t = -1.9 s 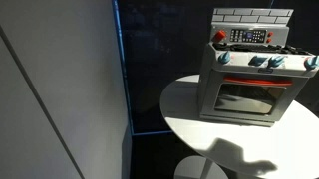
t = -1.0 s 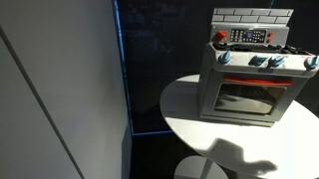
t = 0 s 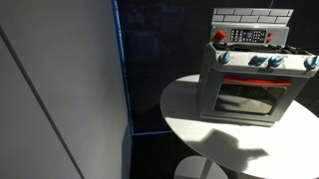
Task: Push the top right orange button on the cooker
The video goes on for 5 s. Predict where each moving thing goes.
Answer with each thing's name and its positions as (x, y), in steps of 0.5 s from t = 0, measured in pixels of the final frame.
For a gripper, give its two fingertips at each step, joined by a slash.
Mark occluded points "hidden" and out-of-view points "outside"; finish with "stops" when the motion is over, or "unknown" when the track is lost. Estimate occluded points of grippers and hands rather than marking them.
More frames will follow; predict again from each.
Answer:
black robot gripper: outside outside outside outside outside outside (317, 26)/(315, 24) (303, 28)/(302, 26) (289, 30)/(288, 29) (285, 30)/(283, 29) (284, 32)/(283, 30)

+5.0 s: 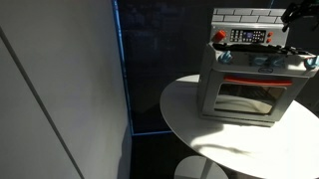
black robot gripper: (284, 32)/(283, 30) (282, 34)/(280, 32) (279, 33)/(278, 32) (276, 32)/(275, 31) (275, 34)/(274, 32) (274, 34)/(273, 33) stops

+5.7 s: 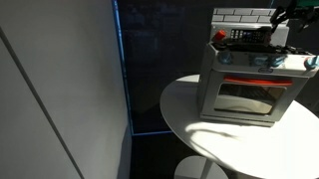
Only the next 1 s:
black robot gripper: (273, 33)/(272, 31) (284, 27)/(283, 25) (307, 21)/(305, 19)

